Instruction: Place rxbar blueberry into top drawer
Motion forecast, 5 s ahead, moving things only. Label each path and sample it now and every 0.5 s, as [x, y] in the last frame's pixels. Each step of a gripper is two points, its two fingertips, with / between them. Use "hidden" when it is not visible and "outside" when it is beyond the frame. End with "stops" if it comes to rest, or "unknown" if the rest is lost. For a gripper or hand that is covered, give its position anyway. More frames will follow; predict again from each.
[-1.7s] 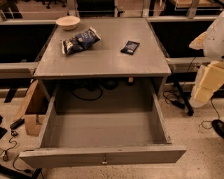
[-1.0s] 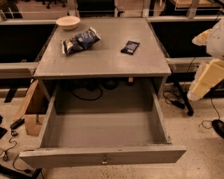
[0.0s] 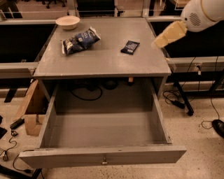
robot gripper: [153, 46]/[181, 16] [151, 44]/[181, 15] [145, 38]/[175, 13] [136, 29]/[166, 11] [124, 25]/[157, 15] [121, 25]/[160, 19] [117, 28]/[156, 24] [112, 30]/[149, 27] [110, 31]/[146, 29] [111, 35]/[145, 32] [112, 39]/[146, 37]

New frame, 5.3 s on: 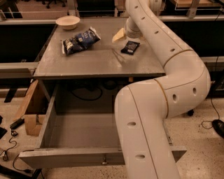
small dark blue snack bar: [130, 48] [130, 48] [130, 48] [130, 48] [128, 48] [127, 48] [125, 49] [124, 49] [124, 47] [131, 44] [138, 45]
robot gripper: [113, 42]/[146, 39] [113, 42]/[146, 39] [113, 43]/[145, 39] [114, 44]/[144, 41] [116, 46]/[140, 44] [118, 49]/[136, 47] [119, 49]/[131, 48] [118, 49]/[130, 49] [118, 47]/[131, 46] [124, 44]/[137, 43] [131, 45]/[144, 43]

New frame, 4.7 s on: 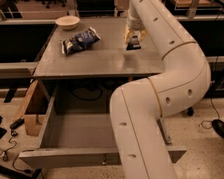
small dark blue snack bar: [133, 43] [140, 46] [147, 48] [152, 50] [149, 53] [146, 64] [145, 87] [140, 104] [130, 106] [125, 106] [125, 106]
robot gripper: [126, 43]/[140, 42] [133, 46]/[147, 44] [140, 48]/[154, 46] [145, 50]/[159, 48] [142, 53]/[157, 50] [139, 63]/[153, 61] [139, 87]/[151, 83] [134, 105]/[145, 100] [124, 106]/[135, 102] [119, 105]/[129, 102] [120, 106]/[129, 102]

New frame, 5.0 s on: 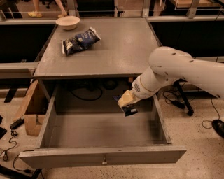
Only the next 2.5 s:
small dark blue snack bar: [125, 106] [127, 110] [129, 114] [130, 117] stops
robot gripper: [120, 106]/[129, 102] [117, 106]/[132, 100] [114, 106]/[134, 97] [114, 105]/[138, 94] [120, 102]/[145, 90] [127, 99]/[151, 85]

